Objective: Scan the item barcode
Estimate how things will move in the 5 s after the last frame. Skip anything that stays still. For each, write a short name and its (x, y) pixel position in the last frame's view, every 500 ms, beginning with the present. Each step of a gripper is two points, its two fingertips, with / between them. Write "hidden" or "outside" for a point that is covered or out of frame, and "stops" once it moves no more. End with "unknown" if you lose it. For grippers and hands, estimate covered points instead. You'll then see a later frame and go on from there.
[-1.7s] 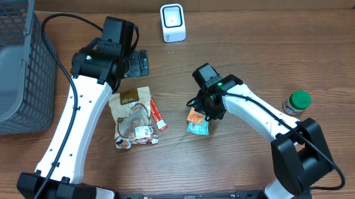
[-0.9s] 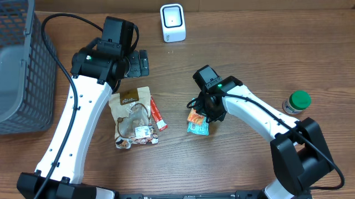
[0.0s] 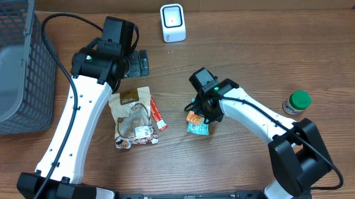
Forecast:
small orange packet: (196, 116) (196, 111) (196, 107) (194, 88) (206, 82) (211, 81) (212, 81) (214, 81) (217, 86) (223, 82) (203, 39)
robot's right gripper: (201, 112)/(207, 114) (201, 113)/(204, 114) (202, 110)/(203, 110) (200, 85)/(200, 85) (210, 80)/(210, 80) (222, 82)/(222, 82) (222, 83)/(222, 83) (221, 80)/(221, 80) (215, 92)/(215, 92) (230, 79)/(230, 79) (211, 31)/(211, 31)

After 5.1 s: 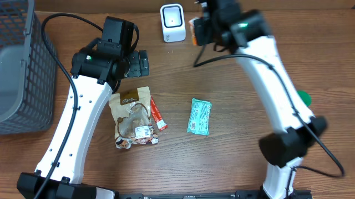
small orange packet: (197, 31) hidden hidden hidden (179, 7) hidden (252, 68) (265, 87) (268, 88) stops
robot's right gripper: (205, 29)/(205, 29) (185, 18)/(185, 18) (178, 3)/(179, 3) (177, 17)/(177, 17) (180, 8)/(180, 8) (212, 12)/(212, 12) (257, 63)/(257, 63) (268, 81)/(275, 82) (257, 81)/(271, 83) (209, 102)/(221, 102) (208, 121)/(220, 123)

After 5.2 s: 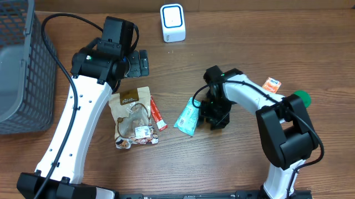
robot's left gripper: (110, 66)/(141, 63) (110, 66)/(141, 63) (110, 66)/(141, 63) (114, 64)/(145, 61) (153, 99)/(153, 99) (172, 116)/(172, 116) (175, 122)/(175, 122) (175, 121)/(176, 121) (176, 121)/(176, 121) (174, 122)/(177, 121) (172, 121)/(172, 121)
robot's right gripper: (199, 126)/(211, 129) (196, 116)/(208, 119) (196, 99)/(210, 101) (197, 98)/(211, 99) (198, 100)/(212, 99) (199, 103)/(213, 103) (199, 103)/(213, 103) (195, 113)/(208, 114) (193, 116)/(201, 117) (195, 116)/(199, 117) (195, 116)/(197, 117)

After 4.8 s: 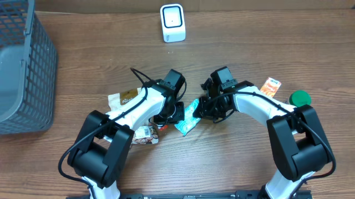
teal packet: (189, 117) (187, 118) (187, 118) (188, 118) (187, 118) (187, 116) (189, 107) (190, 95) (197, 33) hidden hidden
robot's left gripper: (176, 122)/(176, 122) (174, 112)/(174, 112) (183, 123)/(183, 123) (184, 129)/(184, 129) (161, 108)/(161, 108) (111, 96)/(113, 96) (89, 102)/(115, 92) stops
robot's right gripper: (195, 116)/(198, 117) (195, 116)/(197, 117) (195, 116)/(197, 117) (195, 117)/(197, 117) (195, 117)/(197, 117) (195, 117)/(197, 117) (198, 109)/(199, 109) (199, 95)/(200, 95) (211, 21)/(212, 20) outside outside

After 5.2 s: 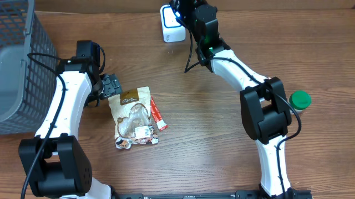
teal packet: hidden (172, 2) (173, 11) (173, 10) (174, 8) (172, 17) (172, 19) (197, 13) (225, 82) (234, 104) (235, 105)
robot's right gripper: outside (182, 8)/(183, 7) (179, 19)/(180, 18) (179, 14)/(180, 13) (180, 12)/(181, 11) (176, 23)/(176, 22) (173, 25)/(174, 24) (204, 11)/(205, 10) (232, 86)/(233, 86) (235, 95)/(253, 91) (216, 88)/(226, 90)

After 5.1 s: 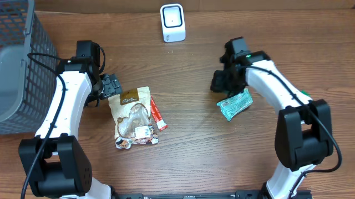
teal packet: (235, 104) (245, 102) (255, 99) stops
red stick sachet: (157, 113) (157, 113) (157, 113) (157, 113) (157, 113) (157, 113) hidden (177, 102) hidden hidden (179, 120)
robot's right gripper: (213, 90)/(223, 91) (225, 111)/(236, 112) (239, 107)/(250, 108) (197, 106)/(206, 106) (164, 116)/(171, 113) (157, 121)/(164, 117) (161, 121)/(164, 119) (189, 112)/(190, 112) (194, 114)/(194, 114) (192, 111)/(192, 111) (192, 127)/(192, 127)

